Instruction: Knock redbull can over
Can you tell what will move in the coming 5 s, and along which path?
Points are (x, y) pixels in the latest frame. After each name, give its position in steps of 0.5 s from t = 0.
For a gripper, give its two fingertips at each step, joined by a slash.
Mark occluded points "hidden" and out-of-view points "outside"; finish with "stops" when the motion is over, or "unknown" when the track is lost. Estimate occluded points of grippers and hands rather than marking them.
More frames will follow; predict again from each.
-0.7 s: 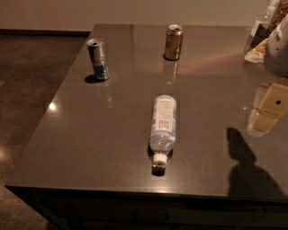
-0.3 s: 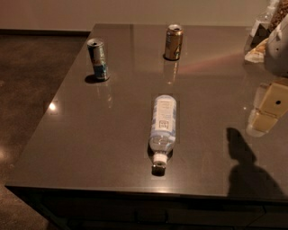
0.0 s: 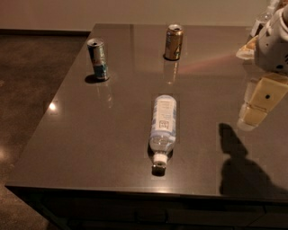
blue and silver Red Bull can: (99, 60) (99, 60) (99, 60) (99, 60) (99, 60) (99, 60) (99, 60) (99, 60) (101, 59) (109, 56) (125, 53)
robot gripper: (244, 127)/(243, 111) (200, 105)/(202, 89) (157, 84)/(169, 77) (124, 75)/(140, 65) (101, 70)/(123, 59) (85, 68)/(112, 56) (76, 67)/(104, 55) (78, 65)/(101, 55) (86, 59)/(98, 53) (98, 54)/(104, 50) (115, 50)/(121, 46)

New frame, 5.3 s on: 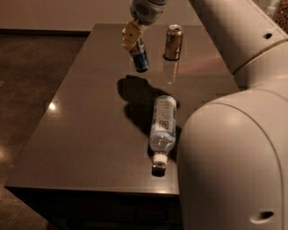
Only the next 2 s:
blue and silver Red Bull can: (136, 50) (150, 55) (157, 59) (162, 62) (165, 67)
robot gripper: (126, 48)/(133, 44) (140, 55)/(145, 50) (149, 61)/(152, 54) (155, 66)/(157, 59) (158, 73)/(159, 64)

